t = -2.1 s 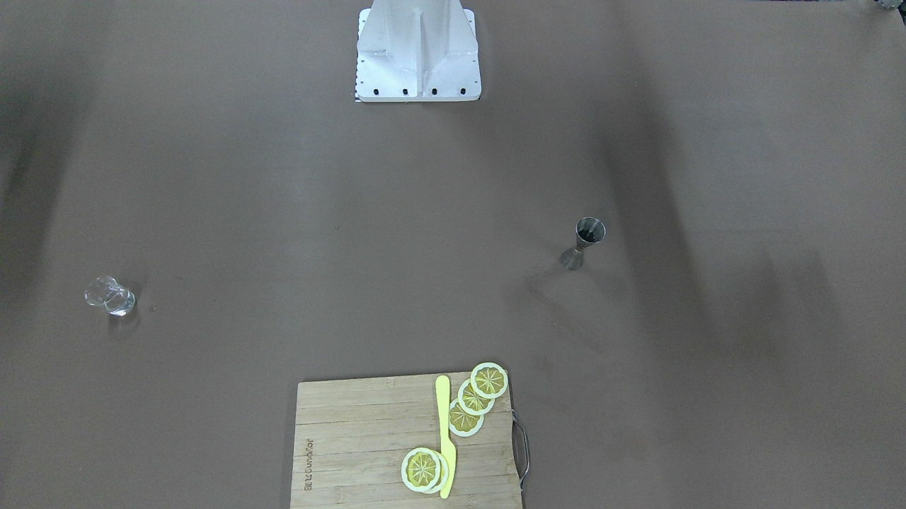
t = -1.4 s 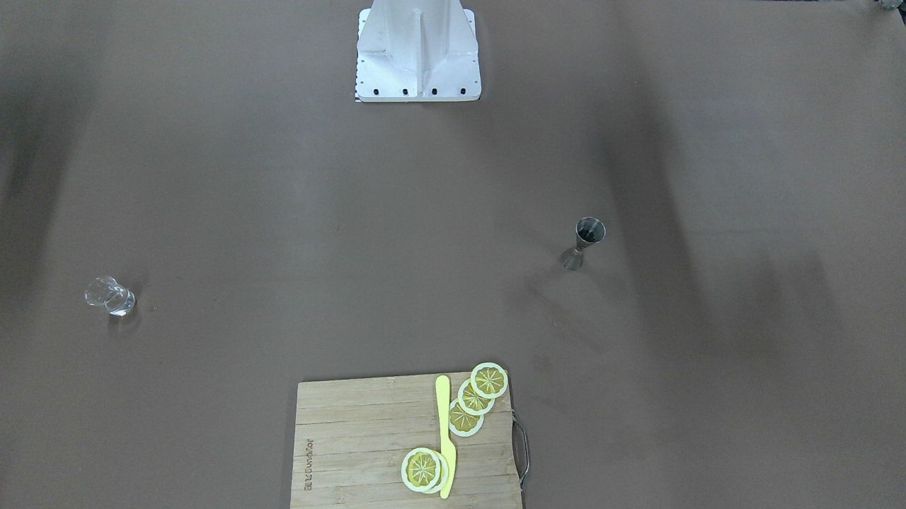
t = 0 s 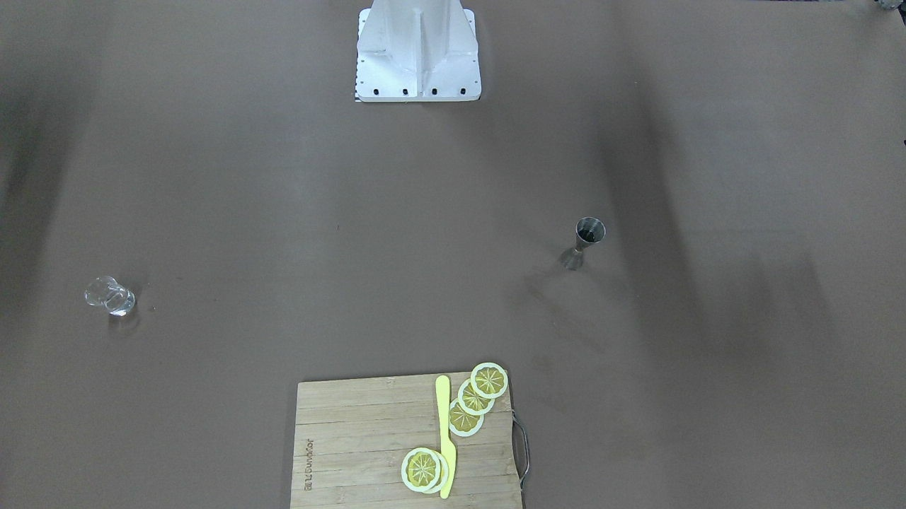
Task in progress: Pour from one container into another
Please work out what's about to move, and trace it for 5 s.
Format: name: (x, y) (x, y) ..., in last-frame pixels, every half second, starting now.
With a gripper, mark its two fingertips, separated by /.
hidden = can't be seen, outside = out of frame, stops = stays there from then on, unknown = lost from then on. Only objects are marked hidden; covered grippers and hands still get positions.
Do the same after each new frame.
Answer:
robot's left gripper: outside/(905, 148) outside/(903, 148) outside/(901, 148) outside/(901, 148) outside/(902, 152) outside/(896, 155) (885, 170)/(844, 170) (834, 184)/(793, 186) (784, 176)/(741, 178) (724, 156)/(680, 159) (655, 138)/(610, 140)
robot's right gripper: outside outside outside outside outside outside outside outside outside (4, 196)/outside (57, 219)/(7, 253)

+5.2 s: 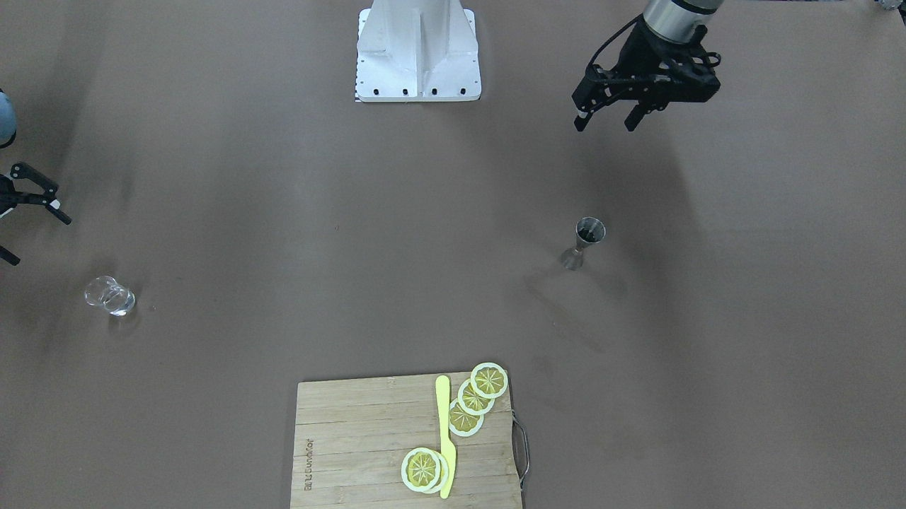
robot's left gripper: (630, 131)/(584, 131) (580, 117)/(536, 113) (569, 120)/(527, 113) (572, 144)/(526, 139) (573, 163)/(527, 161) (575, 185)/(531, 187) (604, 211)/(560, 217) (599, 222)/(554, 229) (605, 234)/(560, 243) (608, 238)/(562, 248) (601, 241)/(556, 251)
robot's right gripper: (66, 224)/(17, 260) (73, 228)/(27, 267) (82, 223)/(40, 264) (81, 218)/(41, 260) (75, 216)/(34, 259) (81, 226)/(40, 270) (83, 236)/(42, 280) (85, 249)/(43, 291) (104, 260)/(65, 303) (113, 271)/(75, 313) (120, 276)/(84, 318)

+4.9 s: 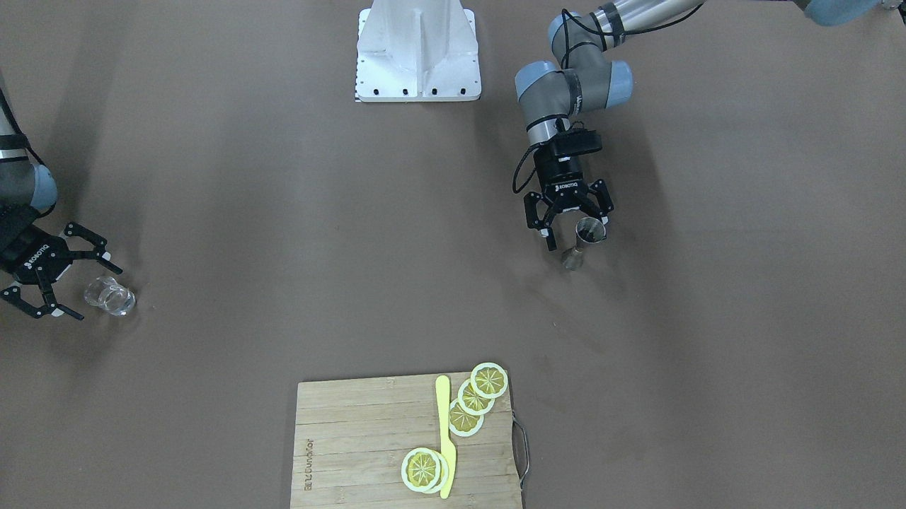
steel double-ended jigger: (583, 243) (583, 243) (583, 243) (583, 243) (583, 243) (583, 243) (583, 243) (583, 243) (588, 245) (579, 244) (535, 235)
robot's left gripper: (601, 241)/(556, 251) (604, 242)/(559, 252) (601, 242)/(557, 251) (599, 243)/(558, 252) (601, 247)/(564, 255) (607, 251)/(569, 260) (601, 255)/(569, 263) (591, 261)/(579, 264) (593, 263)/(583, 265) (600, 265)/(588, 268) (546, 260)/(532, 261)
robot's right gripper: (118, 275)/(82, 317) (124, 279)/(88, 321) (128, 283)/(93, 323) (129, 290)/(97, 325) (128, 293)/(98, 326) (127, 295)/(100, 325) (125, 297)/(102, 322) (123, 294)/(98, 321) (123, 296)/(101, 319) (128, 297)/(106, 320) (145, 299)/(122, 324)

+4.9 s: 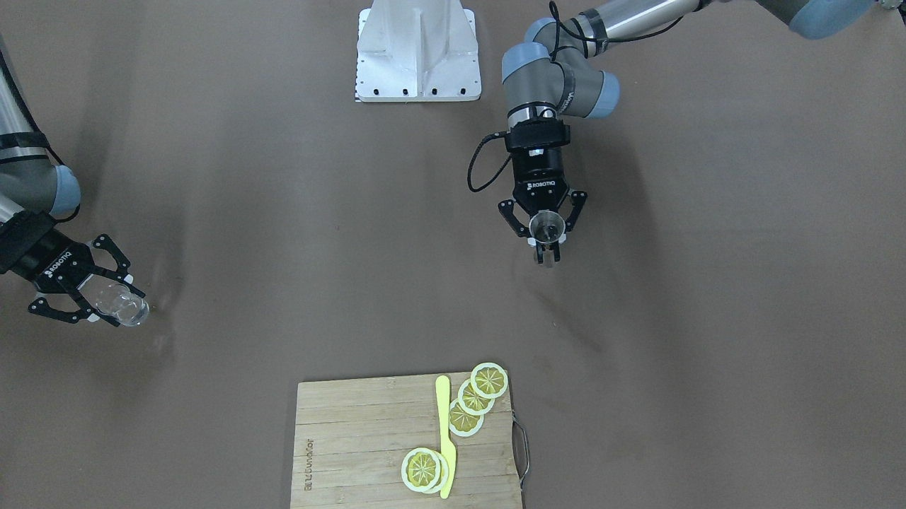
small clear glass cup: (122, 304) (140, 294) (159, 281) (180, 263) (200, 245) (221, 225) (244, 203) (267, 181) (272, 179) (276, 177) (283, 176)
steel double-ended jigger: (546, 238) (482, 222) (430, 207) (403, 196) (376, 185) (354, 176) (348, 175) (343, 174) (351, 175) (359, 175) (361, 177)
robot's left gripper: (561, 263)/(548, 265) (485, 252)/(472, 250) (428, 229)/(416, 226) (393, 219)/(382, 215) (375, 211)/(364, 206) (354, 201)/(344, 194) (345, 201)/(337, 194) (342, 198)/(333, 190) (351, 196)/(343, 188) stops
robot's right gripper: (140, 299)/(118, 323) (166, 294)/(143, 320) (173, 275)/(154, 302) (178, 257)/(167, 284) (193, 238)/(186, 265) (230, 223)/(226, 251) (259, 198)/(257, 225) (270, 181)/(270, 207) (270, 176)/(275, 201) (275, 176)/(280, 200) (280, 177)/(285, 202)

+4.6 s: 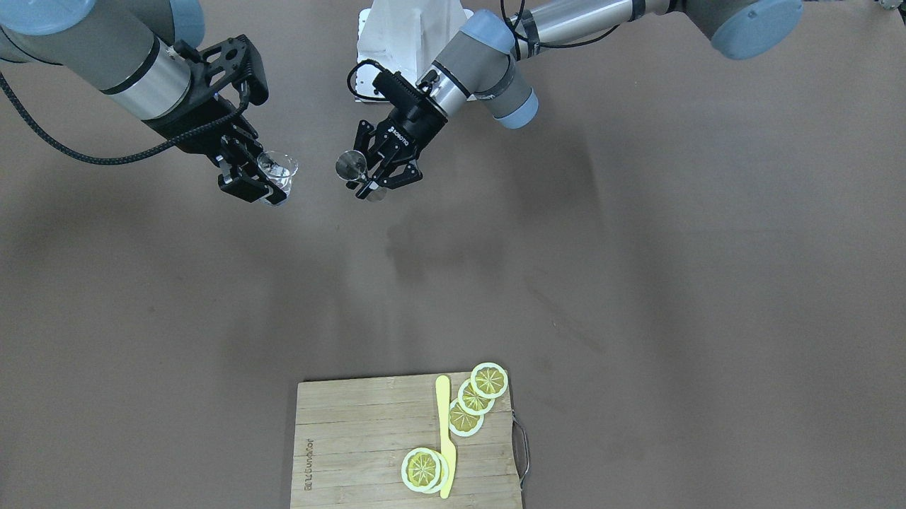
small clear glass cup: (278, 177) (285, 176) (292, 172) (296, 166) (297, 168) (298, 170) (299, 172) (299, 172) (300, 169) stops
robot's right gripper: (277, 176)/(282, 201) (281, 176)/(286, 202) (291, 168)/(295, 193) (293, 163)/(297, 188) (292, 166)/(296, 190) (292, 168)/(296, 192) (295, 169)/(299, 193) (293, 169)/(296, 193) (289, 165)/(292, 189) (296, 161)/(299, 186) (298, 160)/(301, 185)

